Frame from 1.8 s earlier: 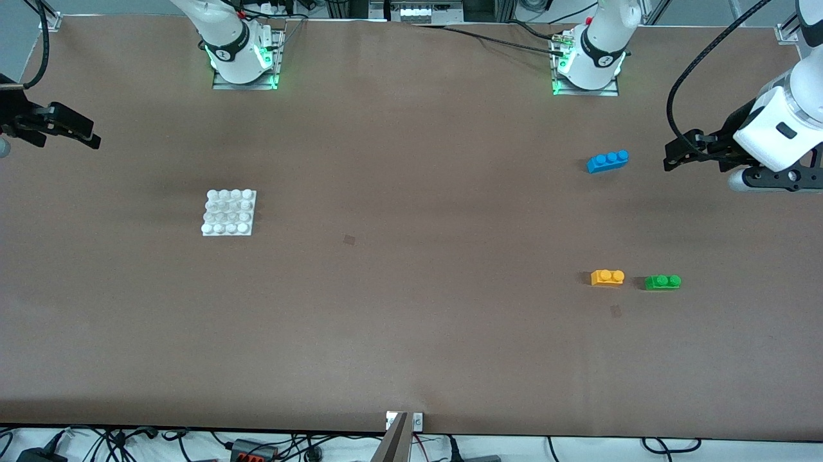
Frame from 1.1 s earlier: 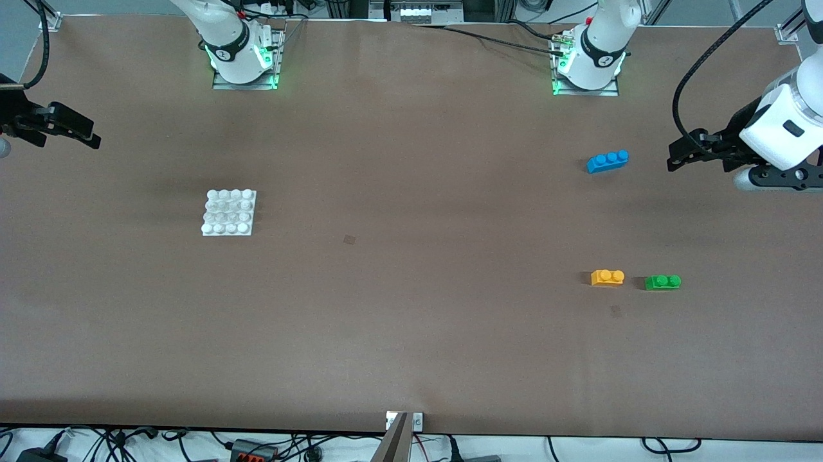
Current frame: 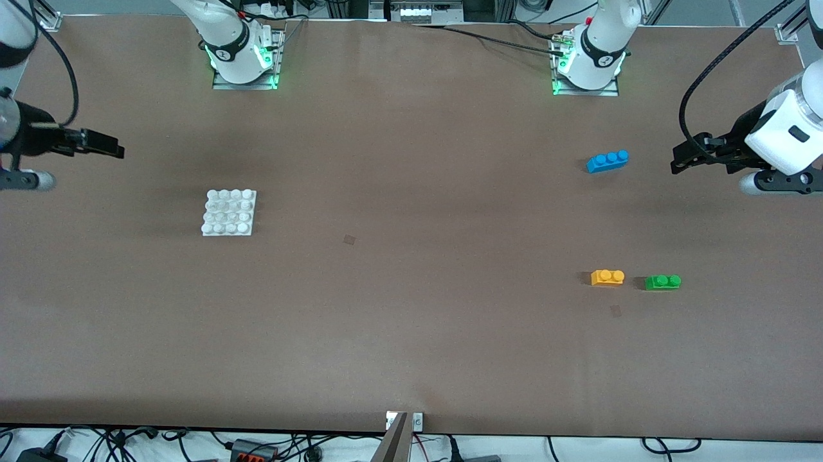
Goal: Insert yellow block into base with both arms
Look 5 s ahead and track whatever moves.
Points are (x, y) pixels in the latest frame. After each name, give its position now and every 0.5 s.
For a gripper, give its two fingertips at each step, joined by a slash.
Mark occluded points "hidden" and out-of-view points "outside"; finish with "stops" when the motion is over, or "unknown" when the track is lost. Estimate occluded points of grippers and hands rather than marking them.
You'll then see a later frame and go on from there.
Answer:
white studded base: (229, 213) (229, 213) (229, 213) (229, 213) (229, 213) (232, 214) (236, 214) (269, 213) (322, 213) (380, 213) (409, 212)
robot's left gripper: (673, 169)/(724, 170) (673, 170)/(724, 170) (673, 170)/(724, 170) (663, 181)/(711, 181) (620, 245)/(660, 245) (606, 244)/(646, 246) (605, 243)/(645, 245) (606, 243)/(646, 244) (600, 250)/(639, 251) (590, 259)/(627, 261) (586, 260)/(622, 264)
robot's right gripper: (74, 151)/(120, 152) (122, 177)/(160, 180) (175, 202)/(205, 205) (195, 206)/(224, 207) (201, 206)/(230, 206) (208, 211)/(228, 211) (209, 212)/(227, 211) (237, 211)/(255, 209) (295, 211)/(313, 210) (356, 210)/(373, 208) (387, 207)/(405, 207)

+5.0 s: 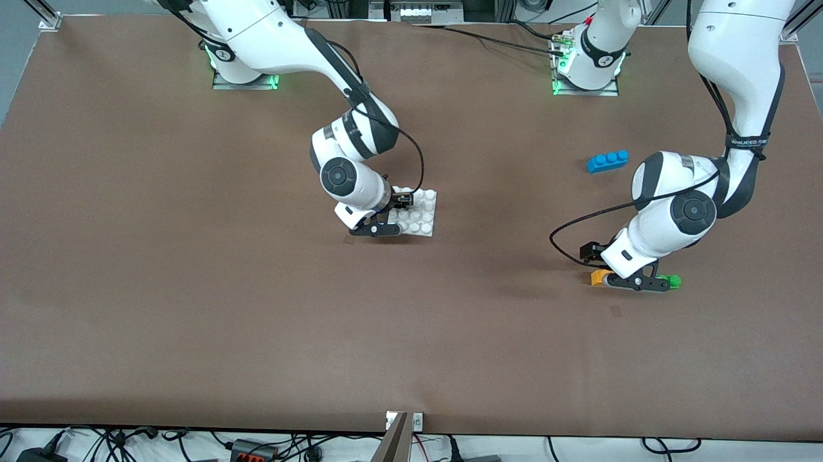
white studded base: (410, 212) (424, 207) stops
robot's left gripper: (586, 260)/(622, 264) (590, 265)/(625, 268) (590, 269)/(625, 272) (595, 274)/(630, 277) stops
robot's right gripper: (388, 207)/(406, 207) (402, 203)/(420, 202) (401, 206)/(431, 203) (341, 202)/(378, 199) (215, 194)/(259, 189) (92, 166)/(142, 157) (66, 149)/(114, 139) (55, 138)/(105, 130) (38, 138)/(90, 140) (32, 129)/(83, 132) (34, 131)/(85, 134)

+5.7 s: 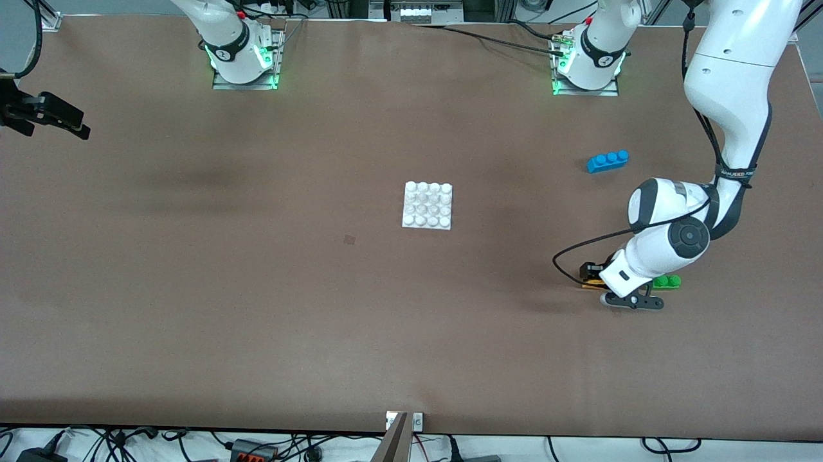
yellow block: (598, 280) (539, 262) (486, 242) (462, 216) (438, 191) stops
robot's left gripper: (585, 279)/(609, 281) (528, 265)/(553, 267) (464, 236)/(489, 237) (431, 200)/(456, 203) (423, 190)/(447, 193) stops

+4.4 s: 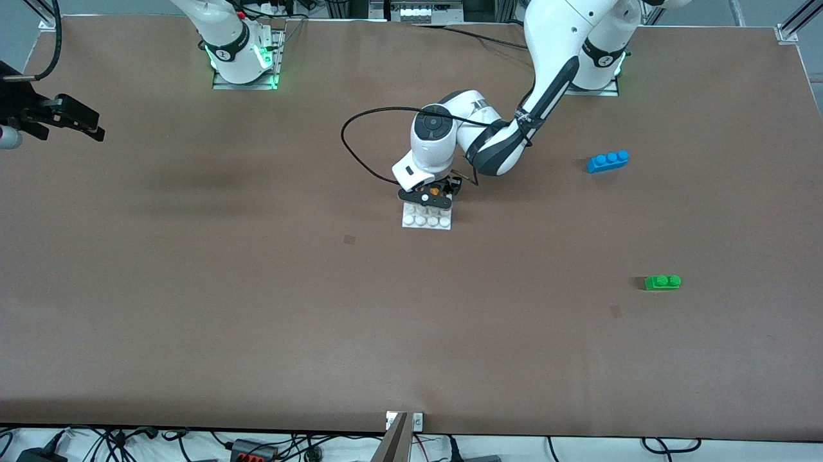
robot's left gripper: (419, 190)/(442, 194) (419, 190)/(442, 195) (417, 193)/(441, 197) (417, 193)/(441, 197) (417, 192)/(441, 196) (419, 189)/(442, 193) (419, 189)/(442, 193) (422, 195)/(445, 198) (422, 197)/(449, 201) (459, 227)/(495, 225) (587, 235)/(629, 227)

